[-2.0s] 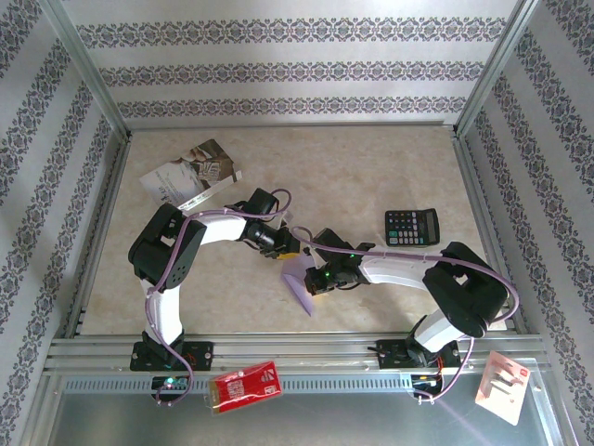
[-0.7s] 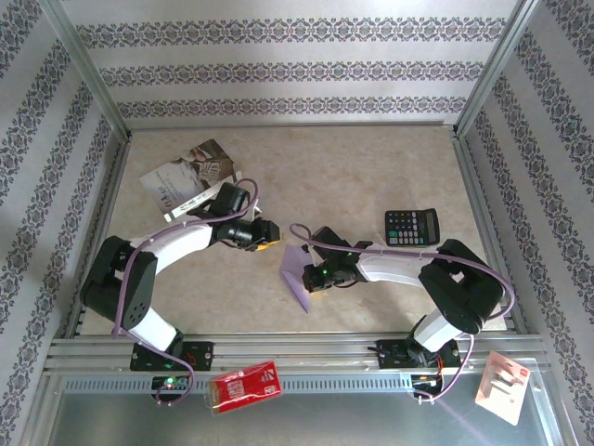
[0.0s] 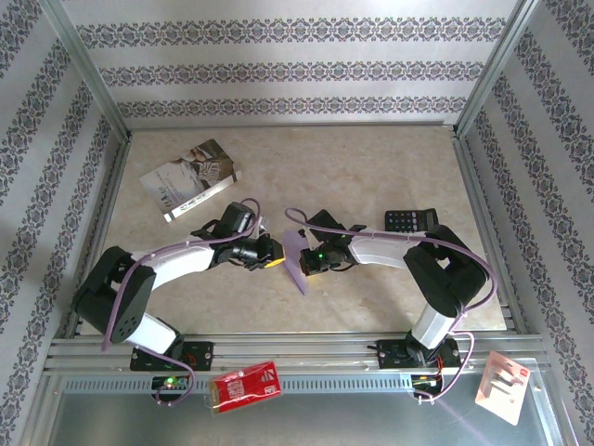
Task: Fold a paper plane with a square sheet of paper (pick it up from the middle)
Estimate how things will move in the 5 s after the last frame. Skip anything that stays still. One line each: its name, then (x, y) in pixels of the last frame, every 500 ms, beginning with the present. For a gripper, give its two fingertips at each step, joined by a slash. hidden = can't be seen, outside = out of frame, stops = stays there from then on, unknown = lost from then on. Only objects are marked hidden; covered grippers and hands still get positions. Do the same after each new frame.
robot's left gripper: (282, 259)/(285, 258) (296, 255)/(298, 254) (293, 263)/(295, 262) (288, 268)/(291, 267) (300, 284)/(302, 283) (305, 283)/(307, 282) (306, 286)/(308, 285) (306, 287)/(309, 285) (305, 287)/(309, 285) (305, 292)/(308, 290) (307, 292)/(309, 291)

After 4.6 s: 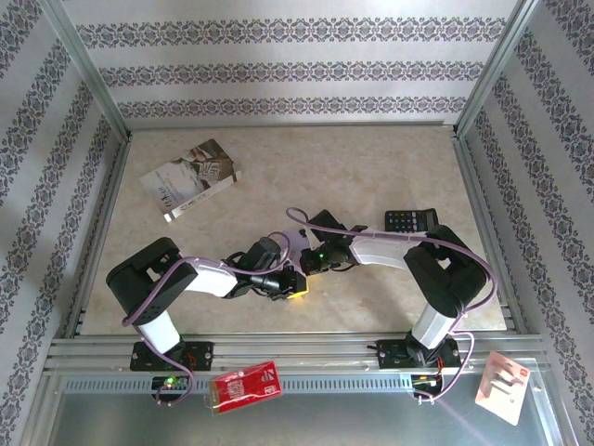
robot's left gripper: (306, 292)/(308, 290) (306, 293)/(308, 293) (307, 295)/(308, 295) (306, 294)/(307, 293) (307, 290)/(309, 290) (306, 294)/(308, 293) (287, 270)/(288, 270) (295, 265)/(296, 264) (292, 271)/(293, 271) stops

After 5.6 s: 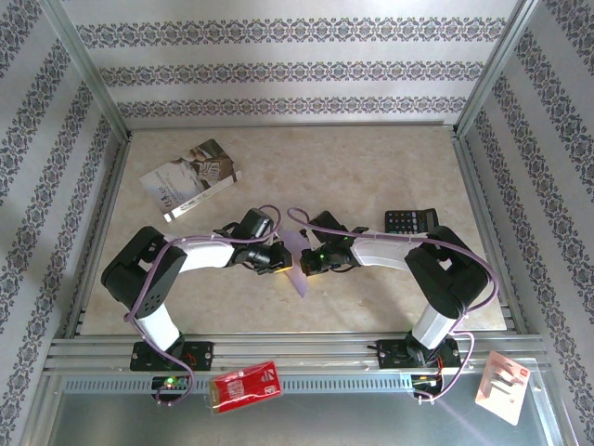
robot's left gripper: (290, 266)/(292, 265) (290, 269)/(291, 268) (290, 269)/(291, 269) (291, 269)/(291, 269) (291, 269)/(291, 269) (291, 270)/(292, 270) (291, 270)/(292, 270) (291, 270)/(292, 270) (288, 264)/(295, 262) (299, 282)/(299, 282) (300, 286)/(300, 286)
robot's right gripper: (304, 268)/(304, 268) (305, 269)/(306, 269) (304, 265)/(306, 264) (292, 286)/(292, 286) (297, 293)/(297, 293) (302, 302)/(302, 302) (301, 300)/(302, 300) (302, 294)/(302, 294) stops

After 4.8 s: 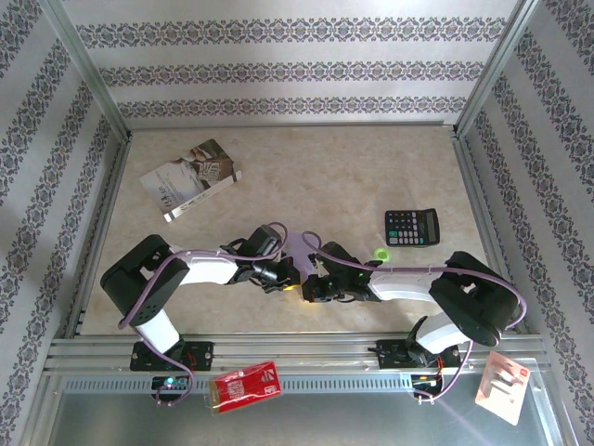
robot's left gripper: (301, 285)/(301, 285) (300, 285)/(300, 285) (297, 276)/(297, 276) (293, 265)/(293, 265) (284, 252)/(286, 251) (271, 260)/(279, 256) (276, 274)/(287, 269) (284, 278)/(294, 274) (289, 275)/(298, 271) (292, 271)/(299, 269) (296, 273)/(296, 273)
robot's right gripper: (304, 294)/(305, 294) (306, 295)/(306, 295) (306, 295)/(306, 295) (306, 295)/(306, 294) (308, 296)/(309, 296) (322, 285)/(326, 284) (315, 280)/(317, 280) stops

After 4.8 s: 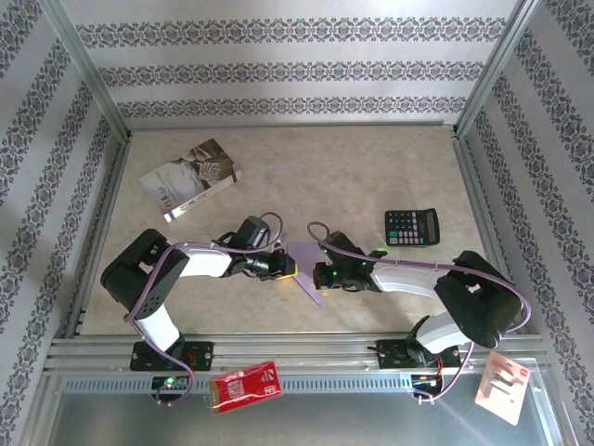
robot's left gripper: (295, 273)/(297, 272) (295, 272)/(295, 272) (297, 267)/(297, 267) (295, 269)/(295, 269) (295, 270)/(295, 270) (295, 270)/(295, 270) (287, 265)/(295, 260) (276, 260)/(281, 256) (292, 273)/(293, 272) (307, 267)/(309, 266) (313, 268)/(315, 266)
robot's right gripper: (317, 278)/(317, 278) (311, 274)/(319, 272) (301, 283)/(313, 278) (304, 281)/(313, 277) (306, 282)/(313, 279) (307, 282)/(311, 281) (310, 282)/(310, 282) (311, 284)/(312, 284) (315, 287)/(315, 287) (319, 285)/(319, 285) (322, 282)/(322, 282)

